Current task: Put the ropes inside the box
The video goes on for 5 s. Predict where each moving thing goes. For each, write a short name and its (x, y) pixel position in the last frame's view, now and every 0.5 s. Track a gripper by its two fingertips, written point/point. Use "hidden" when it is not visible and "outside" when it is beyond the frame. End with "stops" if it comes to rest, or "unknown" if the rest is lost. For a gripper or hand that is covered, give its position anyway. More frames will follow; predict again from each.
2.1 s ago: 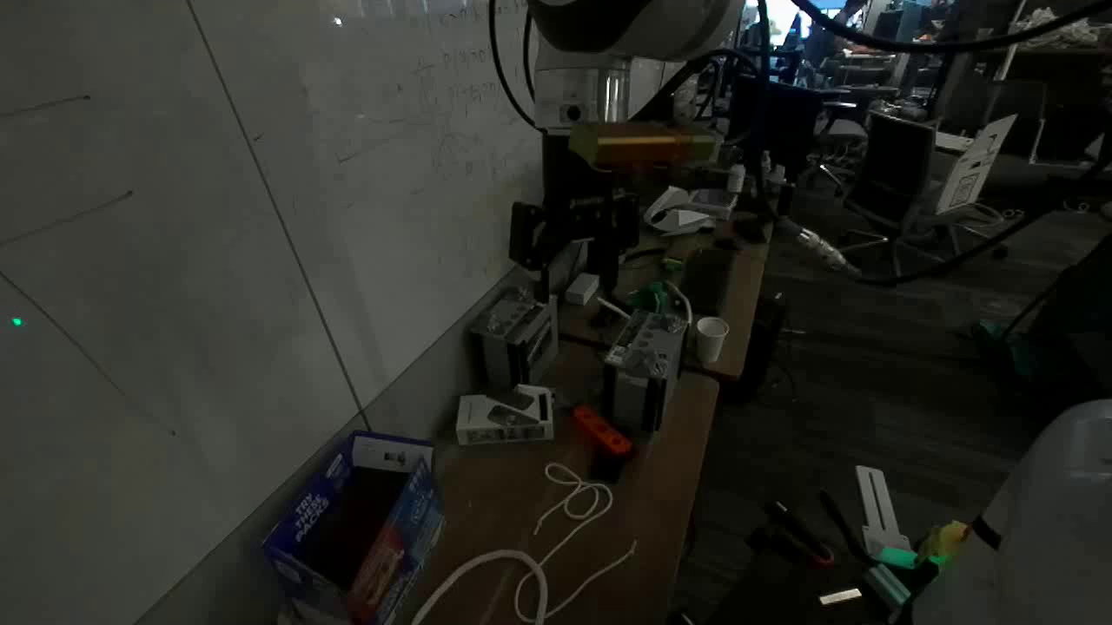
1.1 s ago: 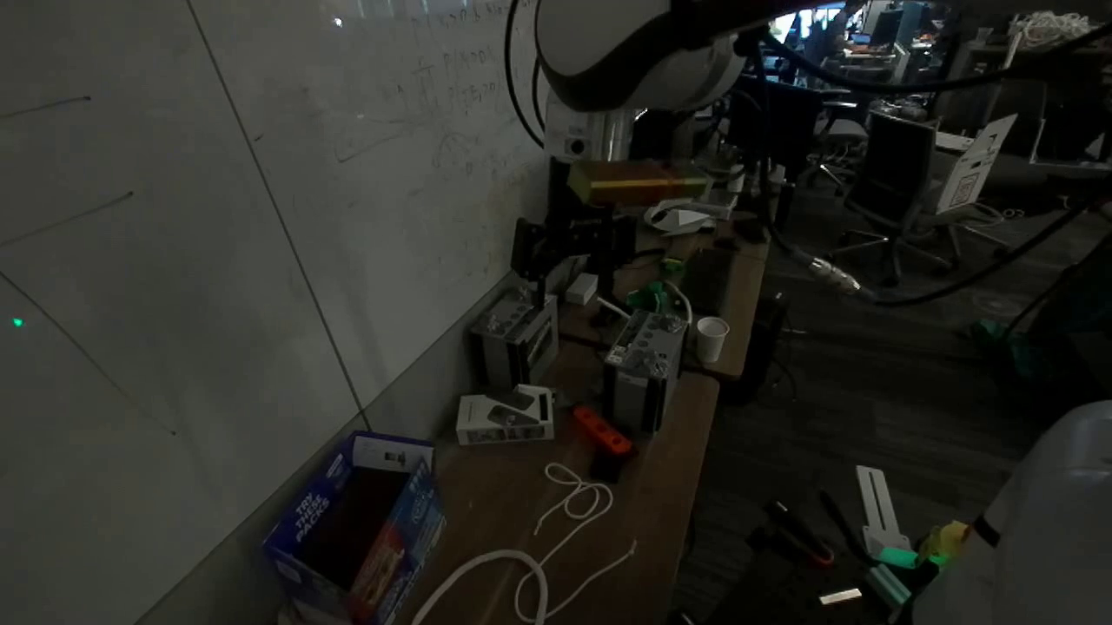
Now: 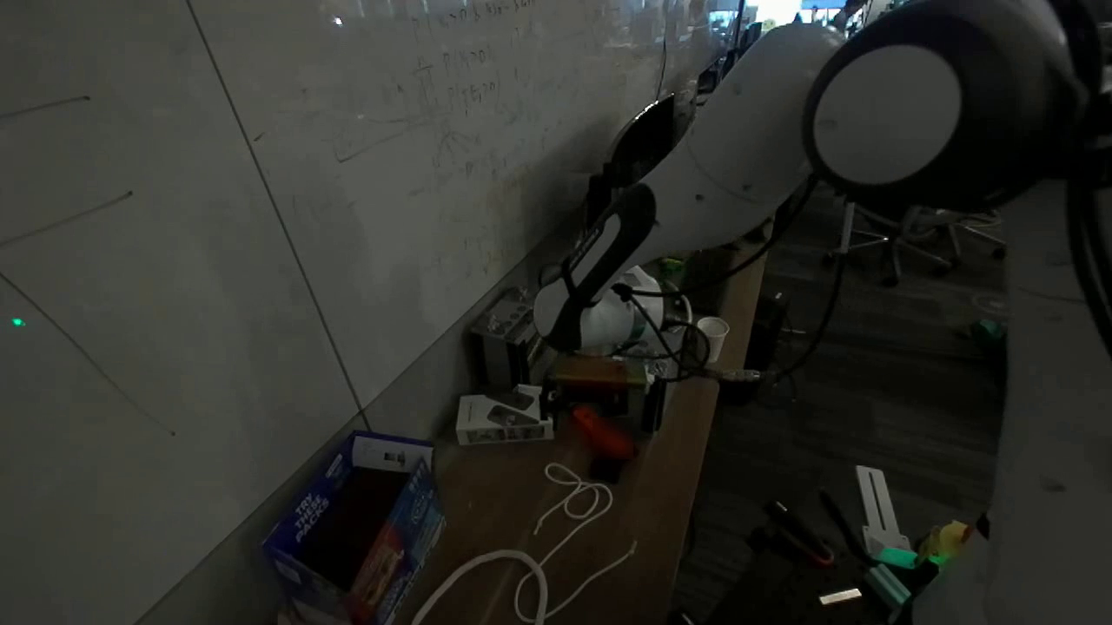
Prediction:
gripper: (605, 429)/(558, 427) (608, 466)/(563, 464) (607, 480)/(565, 477) (609, 492)/(567, 490) (612, 509)/(571, 507) (602, 497)/(562, 493) (601, 492)/(562, 486) (603, 495)/(564, 489) (603, 498)/(564, 493) (605, 500)/(566, 495) (593, 498)/(573, 495)

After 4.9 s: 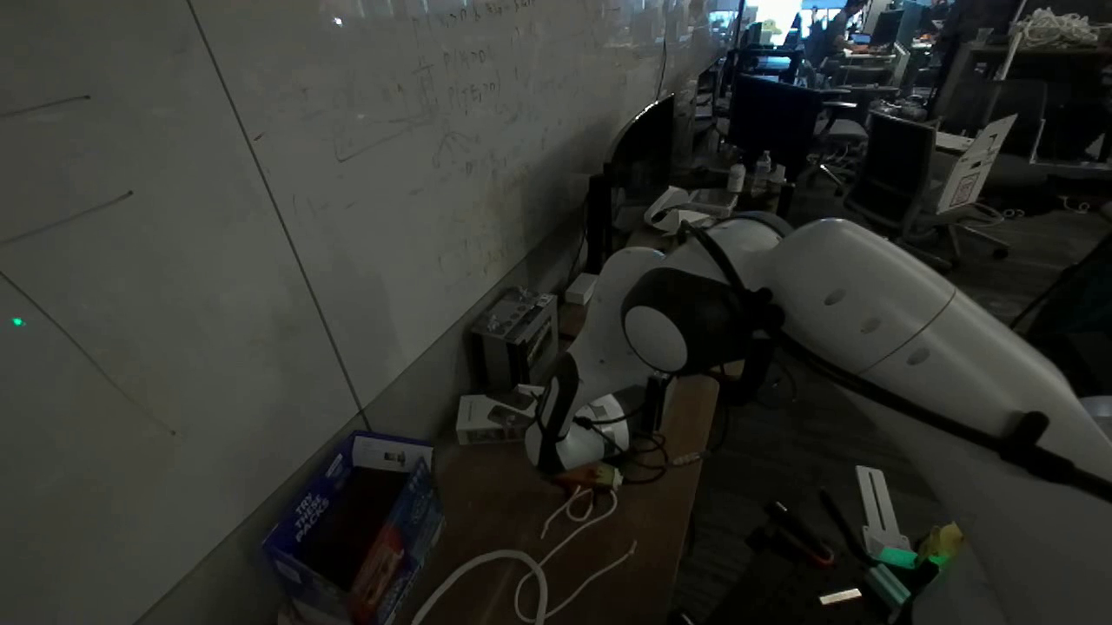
thin white rope: (573, 536) (573, 536) (566, 531) (520, 500) (474, 469) (409, 445) (369, 465) (390, 502) (400, 520) (398, 526) (401, 534)
gripper: (596, 499)/(571, 496) (583, 496)/(580, 495) (571, 487)/(569, 486) (524, 441)/(522, 441) (465, 412)/(462, 412) (361, 377)/(356, 377) (326, 389)/(321, 389) (361, 443)/(357, 443) (374, 475)/(371, 476) (362, 477)/(358, 478) (371, 485)/(367, 486)

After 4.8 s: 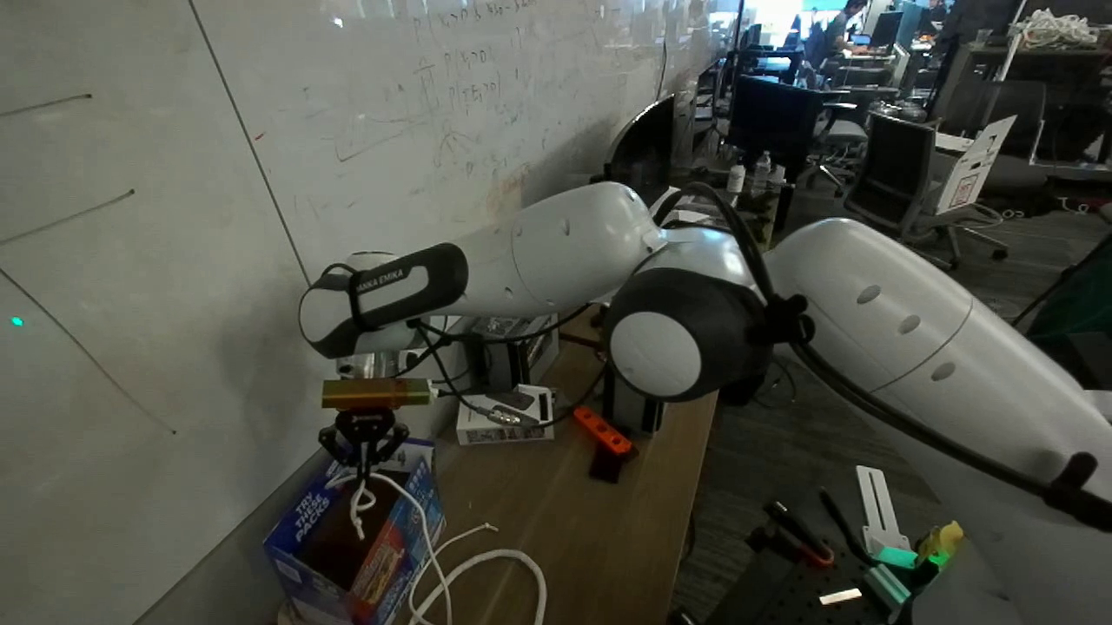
thin white rope: (398, 529) (406, 540) (414, 550) stops
gripper: (368, 484)/(365, 485) (371, 486)/(366, 487) (387, 477)/(348, 482) (412, 450)/(355, 463) (454, 447)/(403, 470) (502, 484)/(460, 515) (551, 532)/(519, 574) (523, 520)/(489, 560) (488, 540)/(449, 577) (477, 578)/(435, 617) (473, 588)/outside

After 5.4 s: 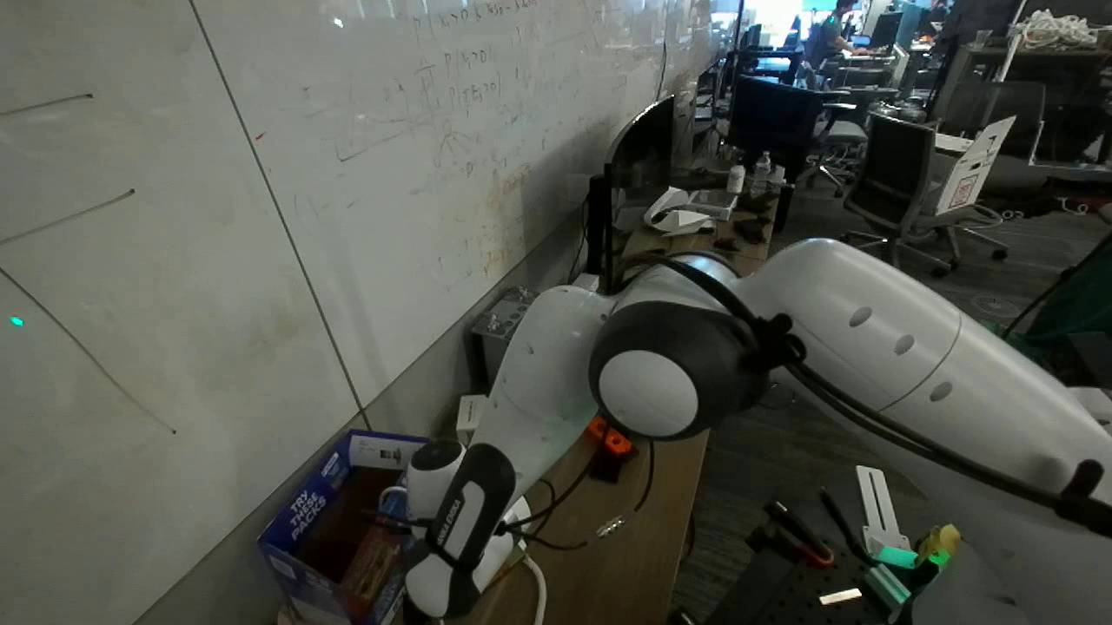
thin white rope: (410, 552) (408, 551) (407, 550) (405, 550) (404, 550) (401, 547) (396, 542) (386, 521) (362, 491) (351, 441) (349, 441)
gripper: (472, 592)/outside (467, 592)/outside (467, 596)/outside (467, 598)/outside (456, 607)/(439, 621) (456, 612)/(454, 614) (449, 582)/(445, 586) (386, 506)/(381, 509) (330, 409)/(323, 411) (320, 349)/(313, 351) (316, 356)/(309, 356)

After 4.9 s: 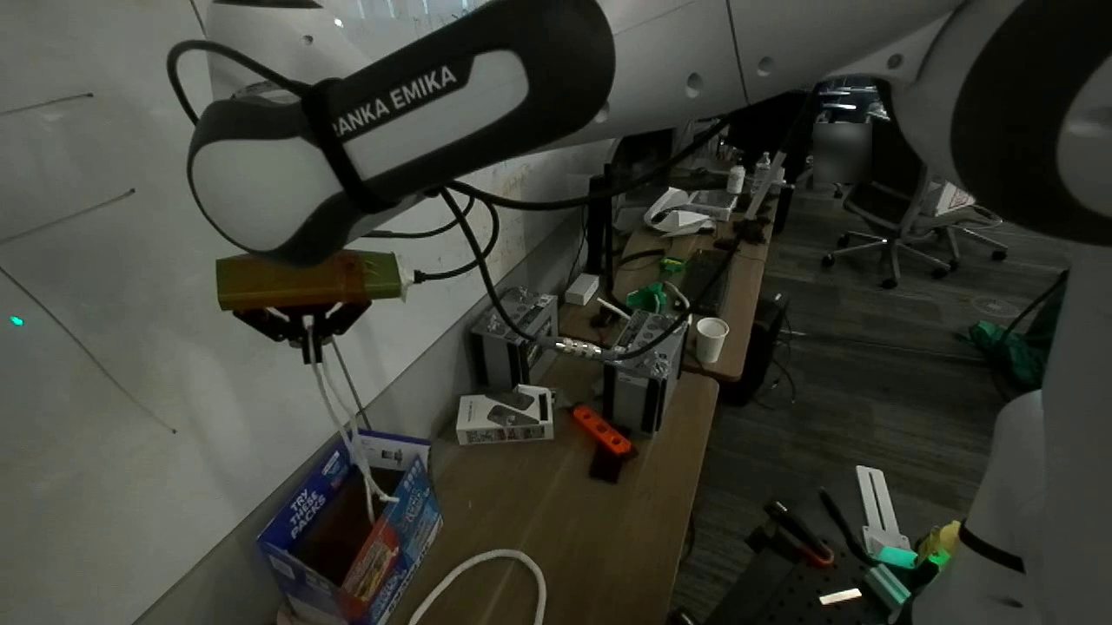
thin white rope: (351, 441) (344, 442) (335, 437) (333, 440) (347, 493) hidden hidden hidden hidden hidden hidden
gripper: (318, 354)/(311, 355) (307, 357)/(300, 358) (290, 347)/(284, 347) (289, 345)/(282, 345) (307, 354)/(275, 355) (365, 369)/(295, 381) (470, 422)/(409, 450) (530, 468)/(481, 499) (550, 490)/(505, 517) (566, 521)/(525, 548) (561, 538)/(520, 564)

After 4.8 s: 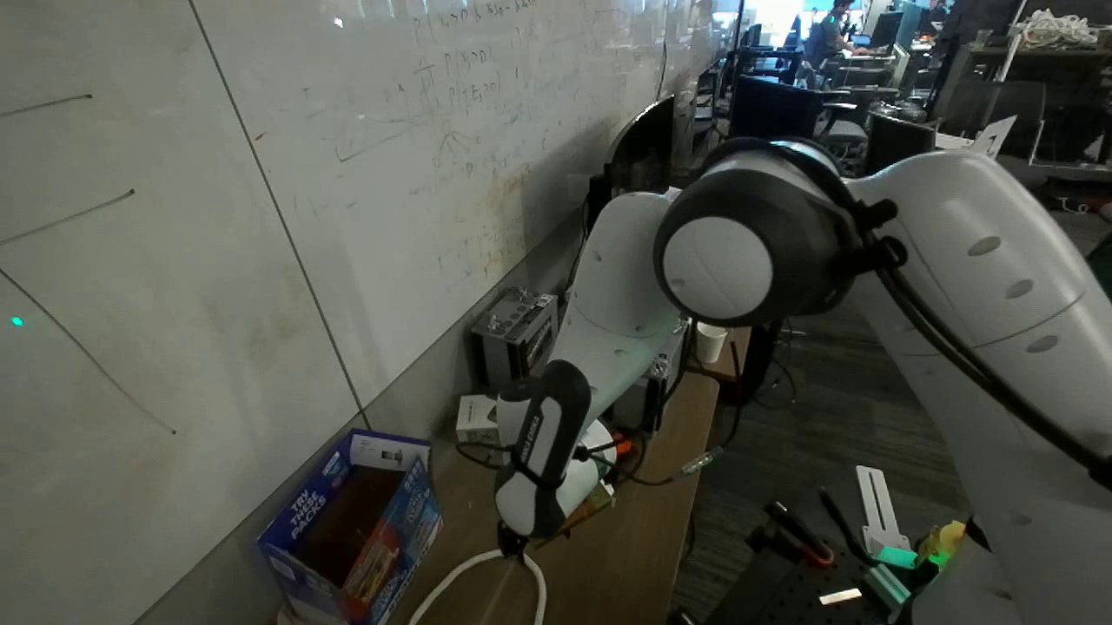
thick white rope: (485, 592) (485, 592) (485, 592) (485, 592) (485, 592) (486, 592) (484, 589) (472, 576) (463, 543) (420, 510) (368, 474)
gripper: (564, 533)/(523, 559) (559, 546)/(519, 570) (565, 559)/(525, 583) (564, 560)/(524, 583) (563, 560)/(523, 583) (556, 567)/(532, 581) (542, 570)/(537, 573) (523, 539)/(518, 542) (486, 487)/(480, 490) (434, 444)/(426, 446) (347, 398)/(336, 399)

